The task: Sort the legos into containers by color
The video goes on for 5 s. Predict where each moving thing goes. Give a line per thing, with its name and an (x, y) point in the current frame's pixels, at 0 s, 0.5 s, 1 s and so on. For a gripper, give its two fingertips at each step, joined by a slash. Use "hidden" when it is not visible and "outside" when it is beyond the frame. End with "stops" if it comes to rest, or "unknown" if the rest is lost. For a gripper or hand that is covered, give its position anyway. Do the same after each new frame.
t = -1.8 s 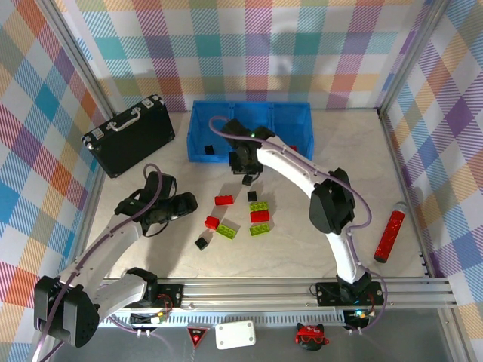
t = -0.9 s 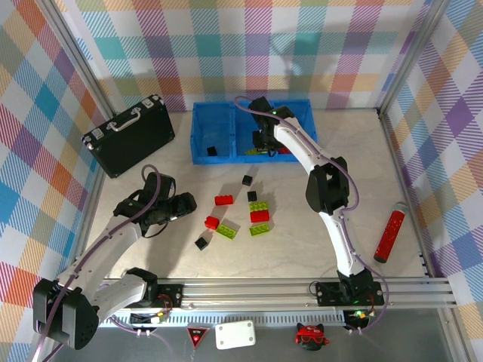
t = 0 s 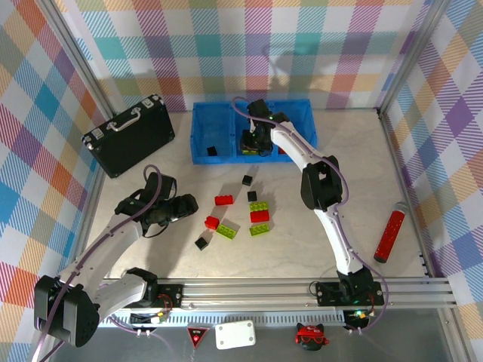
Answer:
red lego brick: (260, 216) (260, 216) (260, 216) (260, 216) (260, 216) (260, 216) (260, 216) (260, 216) (260, 209) (265, 187) (284, 152)
robot's left gripper: (174, 214)/(192, 206) (176, 216)/(194, 208) (184, 216)/(202, 210) (188, 212)/(206, 205) (177, 211)/(193, 201) (178, 212)/(193, 203) (178, 213)/(193, 203) (176, 216)/(192, 206) stops
robot's right gripper: (244, 148)/(251, 149) (244, 143)/(252, 144) (255, 152)/(264, 152) (250, 197)/(260, 195) (242, 209)/(254, 206) (247, 217)/(271, 212) (251, 219)/(272, 217) (253, 218)/(270, 218) (253, 215)/(270, 214) (261, 185)/(278, 186) (279, 148)/(294, 150)

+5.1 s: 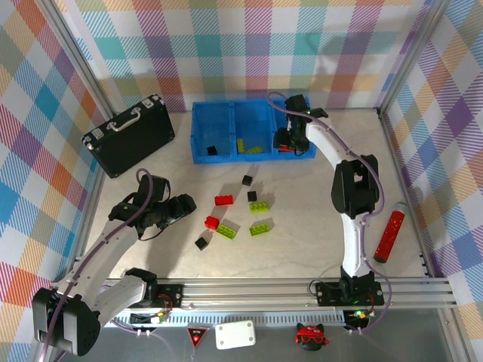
blue three-compartment bin: (253, 130) (248, 121) (248, 120) (248, 120) (249, 124) (253, 134) (254, 142) (254, 137) stops
small black lego brick: (212, 151) (210, 143) (209, 142) (208, 141) (208, 145) (210, 154) stops
green lego brick: (241, 146) (238, 136) (237, 136) (235, 135) (237, 140) (239, 149) (240, 156) (241, 152) stops
green lego brick: (254, 151) (251, 140) (249, 140) (248, 140) (250, 144) (252, 155) (253, 162) (254, 158) stops
red lego brick: (284, 149) hidden (279, 135) (277, 135) (279, 140) (283, 151) (285, 162) (286, 153) stops
red lego brick: (295, 148) hidden hidden (288, 134) (291, 138) (295, 150) (298, 161) (300, 152) stops
red lego brick: (288, 146) (287, 140) (288, 134) hidden hidden hidden hidden (296, 135) hidden hidden (296, 134)
robot's left gripper: (175, 216)/(191, 206) (176, 215)/(193, 205) (179, 215)/(195, 206) (180, 214)/(196, 205) (180, 214)/(197, 205) (180, 213)/(197, 204) (180, 212)/(197, 203) (180, 210)/(196, 202) (182, 203)/(199, 195) (208, 191)/(229, 187) (212, 197)/(234, 196)
robot's right gripper: (279, 146)/(294, 148) (279, 141)/(294, 143) (281, 124)/(295, 125) (276, 122)/(293, 123) (277, 129)/(299, 129) (283, 144)/(305, 144) (283, 150)/(306, 152) (282, 127)/(302, 128) (286, 133)/(305, 135) (295, 162)/(315, 165) (299, 171)/(320, 174)

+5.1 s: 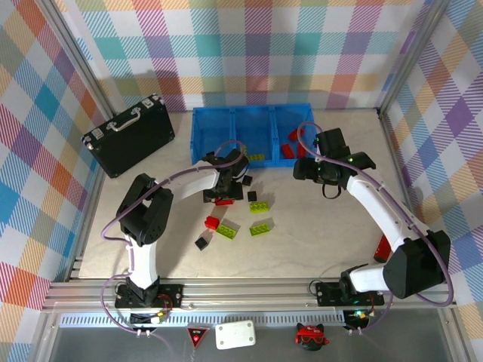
red lego brick: (223, 200) (224, 200) (238, 182) (250, 168) (247, 159) (243, 159) (244, 161) (253, 157) (267, 151) (282, 144) (291, 146)
robot's left gripper: (213, 198)/(234, 197) (216, 201)/(233, 200) (228, 184)/(243, 178) (247, 175)/(254, 162) (244, 165)/(249, 151) (242, 165)/(246, 151) (241, 170)/(247, 156) (238, 171)/(244, 155) (226, 172)/(236, 152) (198, 187)/(217, 173) (189, 195)/(210, 182)
robot's right gripper: (299, 172)/(320, 175) (297, 174)/(318, 178) (280, 188)/(297, 192) (250, 183)/(265, 184) (243, 170)/(254, 169) (242, 168)/(253, 166) (239, 166)/(250, 163) (235, 164)/(240, 162) (247, 159)/(253, 159) (278, 134)/(285, 135) (286, 141)/(293, 141)

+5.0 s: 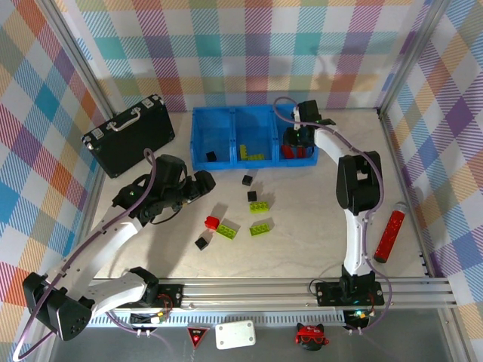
small red lego brick: (212, 222) (212, 222) (212, 222) (212, 222) (212, 222) (212, 223) (222, 209) (237, 188) (240, 176) (243, 164) (242, 161)
robot's left gripper: (189, 196)/(210, 183) (188, 196)/(209, 183) (192, 200)/(212, 190) (194, 213)/(218, 210) (201, 218)/(220, 223) (203, 222)/(218, 227) (210, 215)/(219, 218) (234, 190)/(241, 187) (244, 175)/(247, 167) (242, 170)/(244, 161) (239, 167)/(241, 159)
robot's right gripper: (287, 141)/(294, 141) (289, 144)/(301, 144) (296, 135)/(310, 135) (284, 165)/(298, 166) (288, 178)/(301, 179) (290, 177)/(303, 179) (287, 178)/(299, 179) (271, 183)/(281, 183) (258, 179)/(268, 176) (244, 172)/(256, 164) (235, 171)/(245, 162)

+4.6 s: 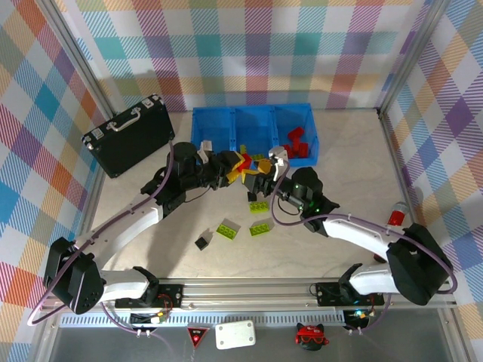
small red lego brick: (243, 162) (242, 161) (242, 161) (247, 164) (273, 161) (292, 145) (288, 142) (285, 139) hidden (284, 138) (284, 138)
robot's left gripper: (241, 169)/(244, 161) (239, 167)/(241, 159) (238, 170)/(241, 161) (229, 174)/(236, 157) (212, 185)/(222, 169) (196, 195)/(211, 182) (189, 202)/(207, 190) (181, 208)/(201, 198) (180, 210)/(201, 202) (183, 210)/(204, 203) (182, 205)/(203, 198)
robot's right gripper: (243, 171)/(255, 163) (235, 171)/(244, 162) (236, 167)/(244, 161) (245, 165)/(252, 161) (272, 158)/(279, 157) (290, 135)/(297, 136) (282, 129)/(288, 131) (282, 132)/(291, 134) (281, 132)/(291, 133) (262, 190)/(275, 190) (255, 210)/(277, 208)

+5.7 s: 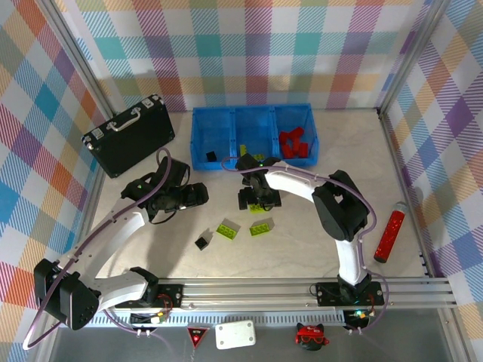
green lego brick: (259, 207) (259, 207) (259, 206) (257, 184) (256, 162) (254, 152) (254, 152) (257, 147) stops
robot's left gripper: (180, 201)/(202, 195) (180, 201)/(202, 195) (180, 201)/(202, 195) (178, 203)/(200, 196) (176, 203)/(198, 197) (173, 205)/(195, 198) (173, 205)/(195, 198) (173, 206)/(195, 199) (177, 210)/(199, 202) (193, 218)/(215, 215) (191, 221)/(214, 221)
robot's right gripper: (246, 208)/(269, 206) (250, 210)/(266, 208) (250, 208)/(266, 206) (245, 187)/(261, 185) (244, 153)/(260, 153) (248, 152)/(262, 151) (247, 154)/(263, 153) (248, 139)/(267, 138) (252, 159)/(272, 157) (269, 185)/(289, 184) (270, 190)/(290, 189)

